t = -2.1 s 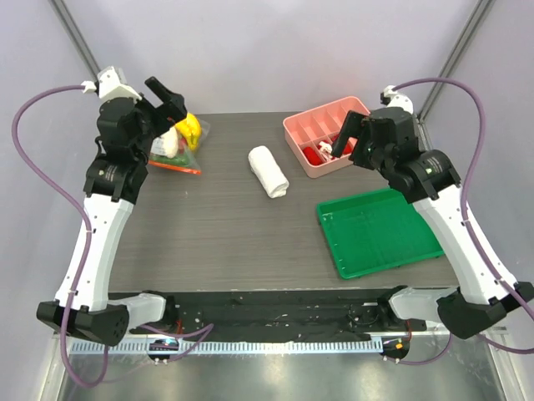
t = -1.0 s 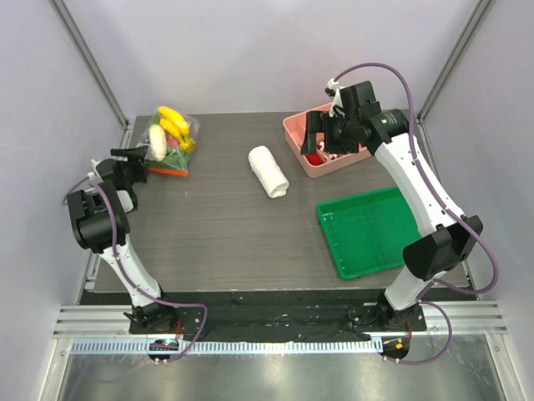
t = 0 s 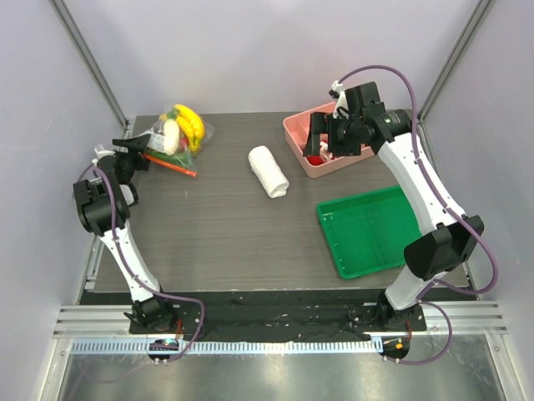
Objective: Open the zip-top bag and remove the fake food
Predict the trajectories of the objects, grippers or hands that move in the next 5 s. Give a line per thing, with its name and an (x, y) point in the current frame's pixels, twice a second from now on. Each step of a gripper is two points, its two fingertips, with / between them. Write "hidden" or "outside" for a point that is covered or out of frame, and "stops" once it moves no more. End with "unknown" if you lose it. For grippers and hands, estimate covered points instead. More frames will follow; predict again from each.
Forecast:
clear zip-top bag of fake food: (174, 140) (185, 135) (189, 168) (205, 190) (212, 203) (213, 210) (212, 212) (212, 212) (212, 211) stops
green chili pepper: (169, 159) (180, 150) (190, 176) (198, 194) (197, 204) (197, 211) (194, 215) (192, 214) (190, 214) (189, 213) (192, 209)
robot's left gripper: (151, 149)/(148, 135) (156, 133)/(156, 133) (170, 138)/(170, 138) (192, 166)/(192, 166) (206, 175)/(206, 175) (207, 182)/(207, 182) (193, 183)/(201, 184) (193, 168)/(203, 168) (199, 170)/(205, 171) (201, 174)/(201, 174) (201, 174)/(201, 174)
robot's right gripper: (304, 154)/(331, 155) (299, 159)/(325, 160) (266, 156)/(289, 155) (223, 159)/(238, 146) (212, 175)/(214, 158) (203, 180)/(202, 179) (202, 181)/(202, 181) (203, 180)/(203, 180) (202, 180)/(202, 180) (201, 179)/(201, 175) (198, 176)/(198, 175)

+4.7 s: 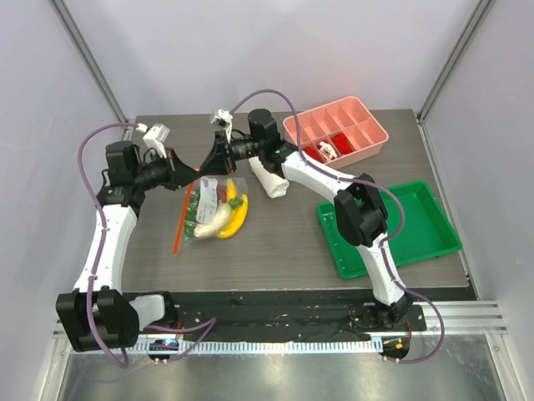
clear zip-top bag of fake food: (212, 210) (212, 203) (211, 197) (206, 201) (200, 216) (199, 224) (199, 224) (199, 224) (200, 219) (204, 211) (202, 216)
green chili pepper: (191, 214) (192, 204) (193, 195) (189, 201) (181, 223) (179, 234) (179, 234) (179, 234) (180, 226) (186, 212) (184, 222)
robot's left gripper: (200, 173)/(201, 173) (200, 173)/(200, 173) (187, 194)/(188, 194) (187, 224)/(187, 224) (182, 226)/(193, 217) (155, 215)/(173, 199) (159, 224)/(167, 215) (163, 245)/(171, 235) (169, 245)/(175, 237) (182, 218)/(182, 218) (188, 190)/(188, 190)
robot's right gripper: (198, 175)/(198, 173) (197, 174)/(197, 174) (196, 157)/(196, 157) (201, 144)/(201, 144) (207, 132)/(208, 132) (215, 162)/(229, 159) (221, 206)/(241, 199) (237, 201)/(258, 192) (239, 199)/(260, 190) (240, 198)/(260, 188) (209, 180)/(218, 177)

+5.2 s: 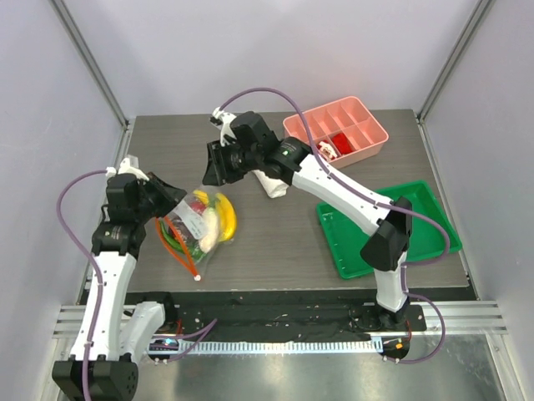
clear zip-top bag of fake food: (197, 227) (195, 231) (195, 231) (198, 229) (212, 218) (212, 216) (212, 216) (212, 216) (212, 216) (214, 216) (217, 216)
green chili pepper: (174, 241) (175, 240) hidden (189, 242) (204, 232) (201, 229) (198, 228) (196, 227) (196, 225) (200, 222) (206, 219)
robot's left gripper: (181, 193)/(184, 191) (129, 241)/(138, 228) (123, 243)/(130, 228) (168, 249)/(179, 236) (173, 230)/(184, 220) (175, 229)/(181, 221) (166, 218)/(175, 207) (169, 206)/(179, 197) (171, 218)/(183, 208) (184, 202)/(185, 201) (186, 202)/(187, 201)
robot's right gripper: (204, 182)/(212, 179) (181, 238)/(204, 217) (181, 245)/(197, 231) (205, 226)/(205, 226) (216, 200)/(216, 200) (211, 200)/(211, 200) (212, 201)/(212, 201) (212, 202)/(212, 202) (211, 202)/(211, 202) (210, 201)/(223, 193) (196, 200)/(201, 195)

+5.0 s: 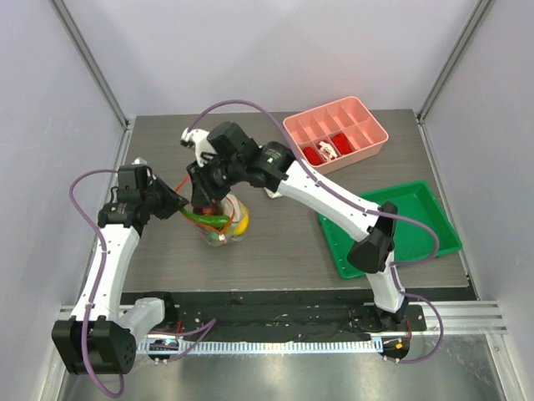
clear zip-top bag of fake food: (217, 216) (217, 216) (218, 216) (220, 216) (224, 219) (229, 221) (229, 221) (223, 228) (212, 234) (213, 209) (220, 206)
green chili pepper: (206, 219) (206, 219) (206, 218) (207, 216) (210, 210) (217, 202) (217, 202) (204, 192) (184, 166) (231, 147) (331, 181)
robot's left gripper: (186, 202)/(187, 201) (186, 202)/(187, 202) (188, 201)/(189, 200) (190, 200)/(191, 199) (185, 200)/(199, 181) (176, 213)/(186, 199) (185, 230)/(194, 215) (195, 212)/(195, 212) (192, 197)/(192, 197) (186, 185)/(186, 185) (188, 188)/(193, 181)
robot's right gripper: (193, 203)/(198, 199) (196, 223)/(203, 215) (200, 227)/(210, 215) (208, 232)/(216, 223) (212, 219)/(218, 215) (217, 214)/(223, 211) (217, 213)/(223, 210) (208, 215)/(214, 213) (177, 183)/(182, 180) (232, 158)/(240, 158) (343, 182)/(352, 186)

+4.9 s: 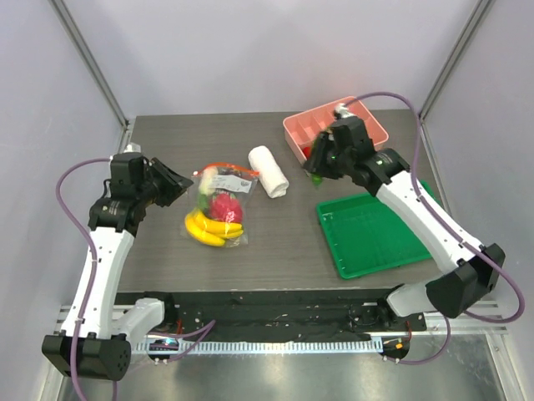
green chili pepper: (315, 159) (377, 245) (392, 254) stops
robot's left gripper: (187, 187)/(191, 181) (184, 198)/(191, 188) (191, 197)/(196, 189) (195, 206)/(198, 201) (197, 254)/(200, 249) (195, 251)/(198, 247) (165, 210)/(169, 205) (199, 192)/(210, 179) (222, 175)/(235, 165) (229, 180)/(238, 173) (228, 187)/(238, 180)
robot's right gripper: (307, 166)/(316, 168) (355, 219)/(383, 231) (266, 141)/(294, 142) (224, 145)/(235, 144) (211, 174)/(218, 173) (217, 183)/(224, 183) (220, 190)/(227, 190) (221, 190)/(229, 191) (220, 192)/(220, 192) (224, 195)/(226, 195) (237, 195)/(245, 195)

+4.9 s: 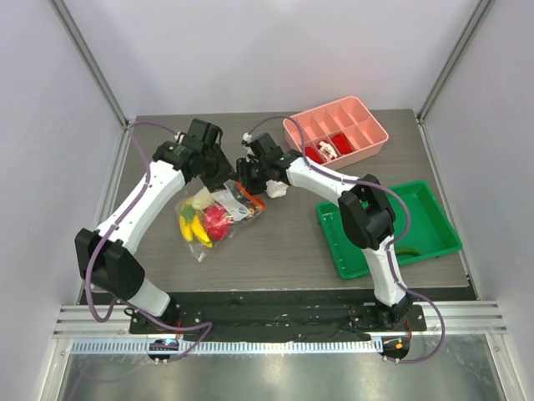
clear zip-top bag of fake food: (217, 216) (220, 214) (221, 214) (221, 214) (222, 215) (222, 215) (222, 215) (222, 215) (217, 222) (219, 226) (220, 229)
robot's left gripper: (227, 187)/(237, 179) (233, 187)/(245, 179) (238, 181)/(252, 175) (243, 172)/(260, 164) (245, 176)/(263, 170) (234, 181)/(253, 176) (237, 182)/(245, 181) (241, 183)/(241, 183) (222, 190)/(222, 190) (225, 194)/(225, 194) (226, 196)/(226, 196)
robot's right gripper: (234, 195)/(241, 195) (251, 193)/(261, 193) (272, 177)/(284, 178) (297, 183)/(311, 185) (300, 192)/(315, 193) (299, 193)/(313, 194) (298, 193)/(312, 194) (296, 193)/(310, 194) (267, 187)/(283, 189) (226, 209)/(242, 208) (219, 200)/(236, 204)

